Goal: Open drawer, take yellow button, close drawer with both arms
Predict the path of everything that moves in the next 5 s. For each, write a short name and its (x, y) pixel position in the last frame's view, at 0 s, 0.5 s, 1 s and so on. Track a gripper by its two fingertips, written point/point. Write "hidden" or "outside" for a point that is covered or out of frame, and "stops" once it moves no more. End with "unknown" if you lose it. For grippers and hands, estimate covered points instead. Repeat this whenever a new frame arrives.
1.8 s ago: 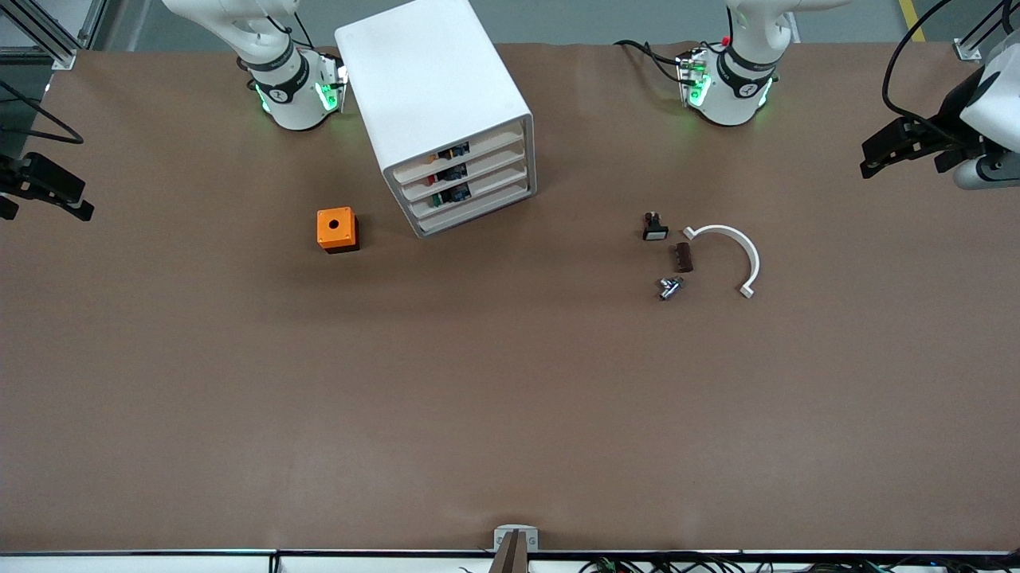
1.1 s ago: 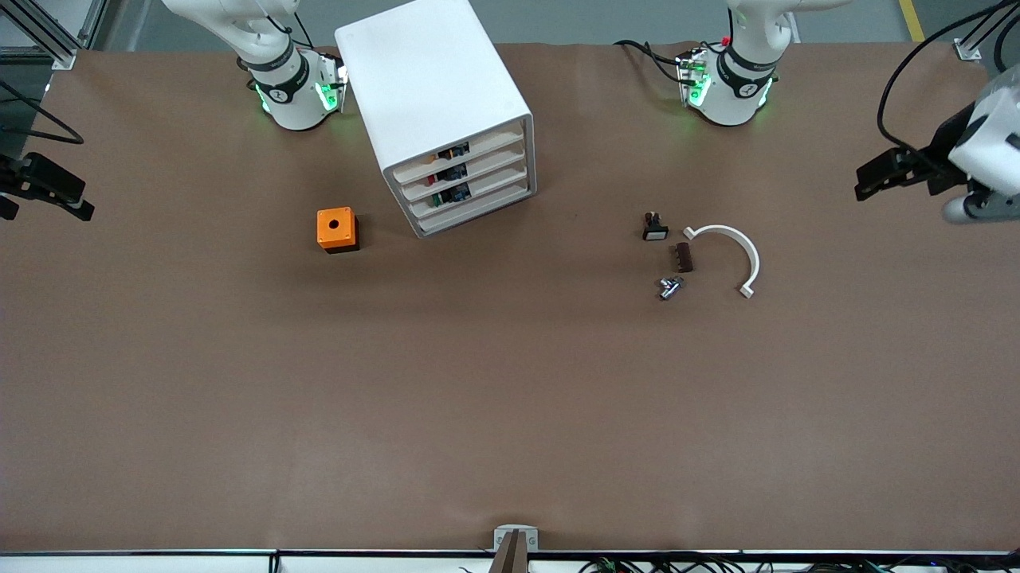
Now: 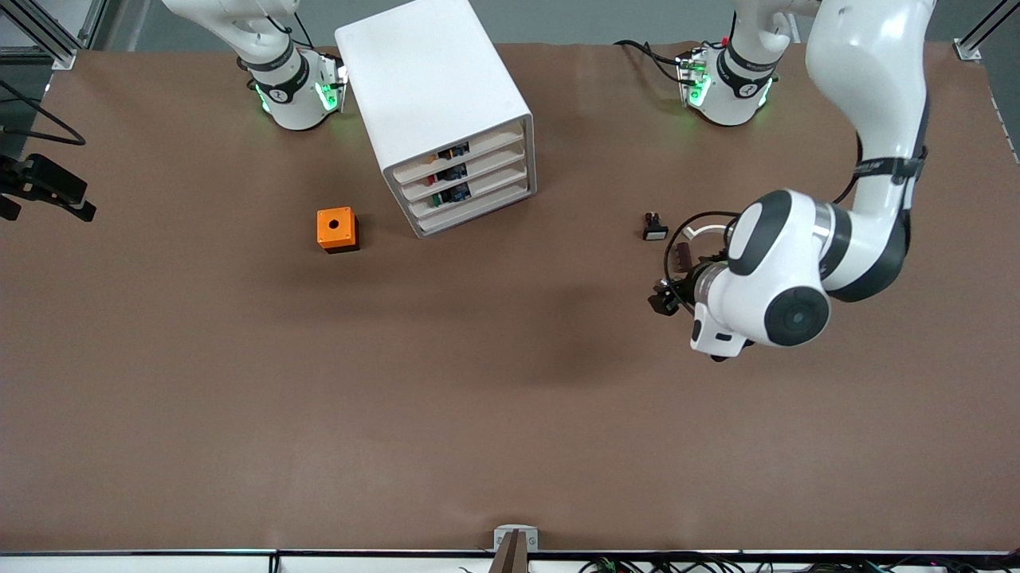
white top drawer: (433, 97) (433, 97) (433, 97) (433, 97) (433, 97) (433, 97) (434, 99) (440, 112) (464, 160) (471, 177) (472, 180)
yellow button with black body: (449, 151) (449, 151) (449, 151) (449, 151) (449, 151) (449, 151) (450, 152) (453, 159) (478, 205) (483, 223) (483, 226)
robot's left gripper: (658, 290)/(699, 262) (633, 292)/(661, 255) (567, 271)/(571, 228) (519, 231)/(512, 198) (498, 193)/(489, 167) (488, 181)/(480, 160) (476, 155)/(471, 143) (477, 156)/(475, 151) (508, 214)/(507, 210) (518, 234)/(516, 227) (546, 272)/(544, 239)
robot's right gripper: (20, 214)/(90, 215) (23, 215)/(93, 215) (23, 216)/(93, 216) (23, 216)/(93, 216) (24, 216)/(93, 216) (23, 216)/(93, 216) (25, 217)/(95, 215) (27, 217)/(97, 216) (114, 232)/(175, 242) (223, 238)/(272, 264) (327, 230)/(362, 268)

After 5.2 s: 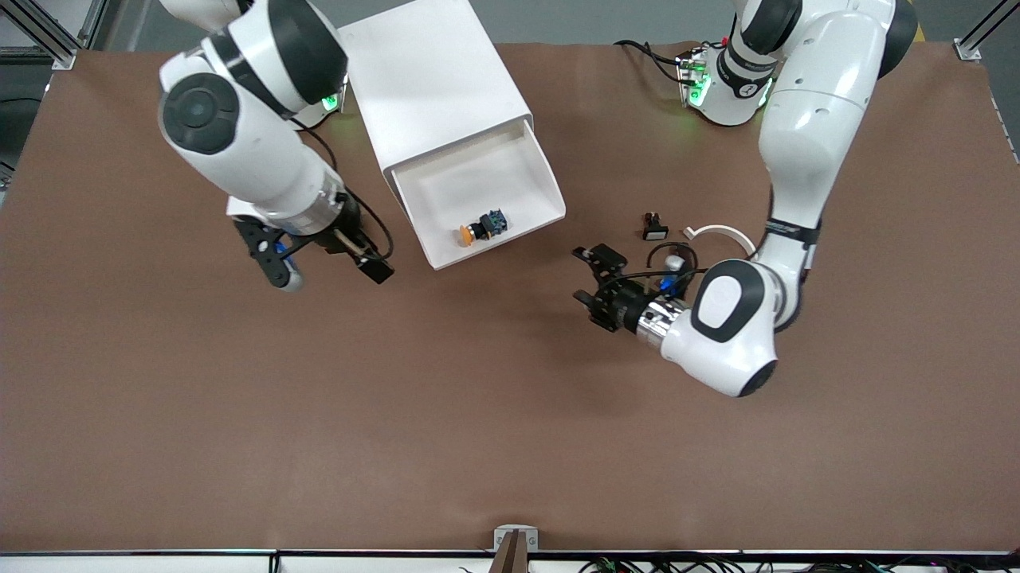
yellow button with black body: (483, 226) (483, 226) (483, 226) (483, 226) (474, 232) (444, 251) (403, 271) (295, 324) (215, 363) (217, 370) (224, 372)
robot's left gripper: (576, 290)/(574, 251) (665, 326)/(675, 276) (707, 340)/(738, 300) (762, 326)/(809, 295) (765, 314)/(816, 288) (762, 315)/(814, 289) (749, 311)/(802, 287) (713, 317)/(766, 297) (661, 330)/(711, 317) (559, 298)/(603, 281) (512, 267)/(553, 247)
robot's right gripper: (356, 230)/(387, 271) (426, 221)/(450, 264) (461, 212)/(483, 252) (472, 209)/(492, 246) (482, 216)/(493, 235) (482, 222)/(492, 238) (404, 258)/(419, 273) (295, 308)/(315, 316) (210, 351)/(230, 353) (208, 361)/(226, 360) (215, 364)/(232, 362)

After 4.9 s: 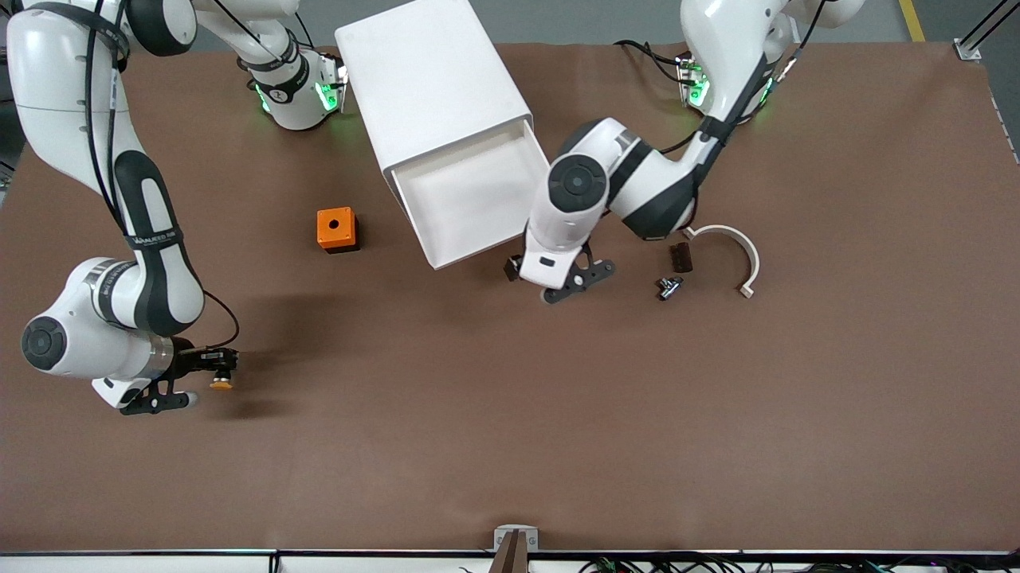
white top drawer: (472, 180) (459, 153) (447, 127) (437, 105) (435, 99) stops
robot's left gripper: (520, 273)/(561, 253) (489, 242)/(530, 223) (464, 208)/(505, 191) (449, 183)/(488, 165) (449, 190)/(488, 170) (579, 304)/(616, 272) (715, 318)/(763, 289) (822, 272)/(884, 252) (901, 210)/(974, 200) (890, 199)/(961, 190) (894, 195)/(966, 186)
robot's right gripper: (213, 365)/(231, 362) (216, 366)/(233, 363) (211, 366)/(236, 362) (184, 371)/(226, 363) (138, 358)/(187, 347) (100, 318)/(156, 306) (68, 277)/(130, 274) (44, 251)/(109, 252) (53, 234)/(117, 237) (43, 233)/(107, 238) (44, 232)/(108, 236)

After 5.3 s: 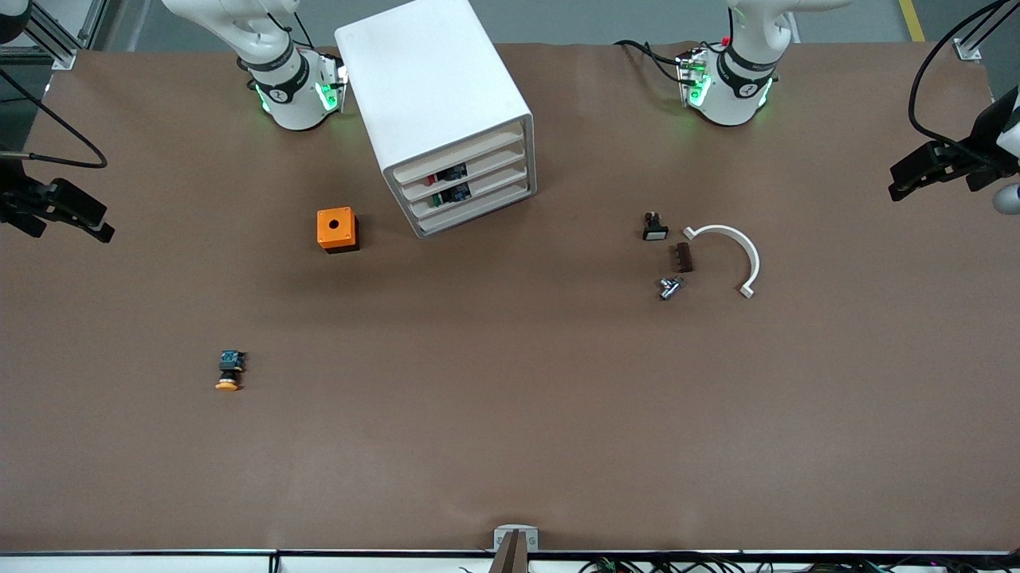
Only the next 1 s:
robot's left gripper: (894, 195)/(966, 186) (889, 196)/(959, 187) (871, 184)/(941, 176)

